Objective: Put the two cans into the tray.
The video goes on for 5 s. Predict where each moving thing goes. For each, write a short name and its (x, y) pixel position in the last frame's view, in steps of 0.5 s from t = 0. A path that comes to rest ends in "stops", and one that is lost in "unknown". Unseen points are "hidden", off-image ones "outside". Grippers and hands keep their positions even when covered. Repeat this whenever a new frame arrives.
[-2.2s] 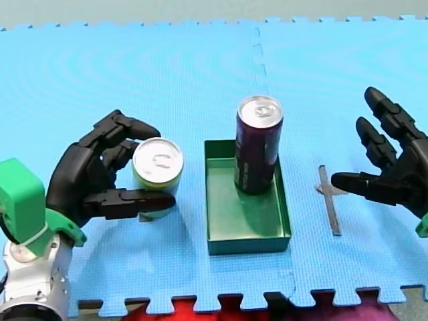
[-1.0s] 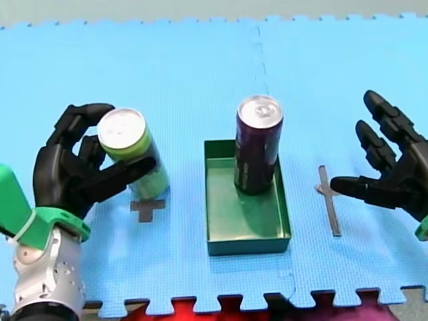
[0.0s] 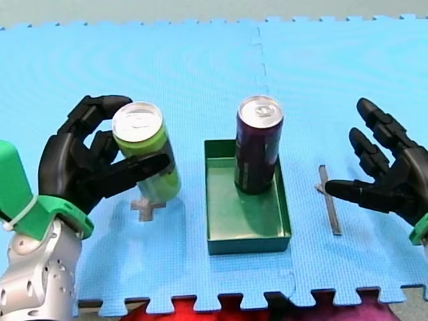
green can: (146, 152) (159, 139) (172, 126) (197, 126) (211, 130) (225, 139) (236, 150) (242, 165) (241, 174) (236, 183) (235, 181)
robot's left hand: (150, 135) (163, 121) (173, 114) (202, 118) (216, 121) (230, 127) (243, 144) (249, 158) (247, 165) (243, 173) (241, 173)

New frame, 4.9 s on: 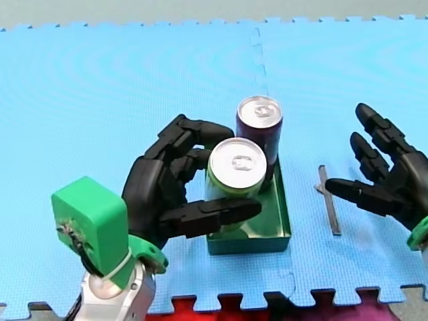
green can: (235, 184) (237, 170) (238, 173) (237, 186) (236, 193) (234, 195) (232, 196) (233, 195) (234, 194) stops
robot's left hand: (242, 174) (245, 157) (247, 166) (245, 176) (243, 185) (240, 188) (239, 187) (238, 187) (236, 178) (218, 166) (216, 165)
robot's right hand: (344, 154) (340, 154) (340, 153) (343, 149) (345, 146) (345, 146) (344, 146) (344, 147) (344, 147) (346, 146) (347, 144)

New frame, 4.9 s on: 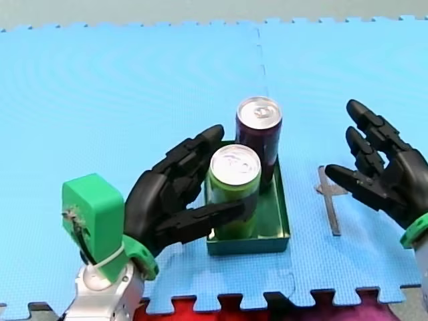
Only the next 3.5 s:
robot's left hand: (217, 163) (209, 176) (188, 177) (126, 183) (109, 172) (86, 168) (102, 167) (118, 168)
robot's right hand: (347, 144) (346, 144) (348, 145) (349, 148) (345, 149) (345, 155) (338, 160) (332, 164)

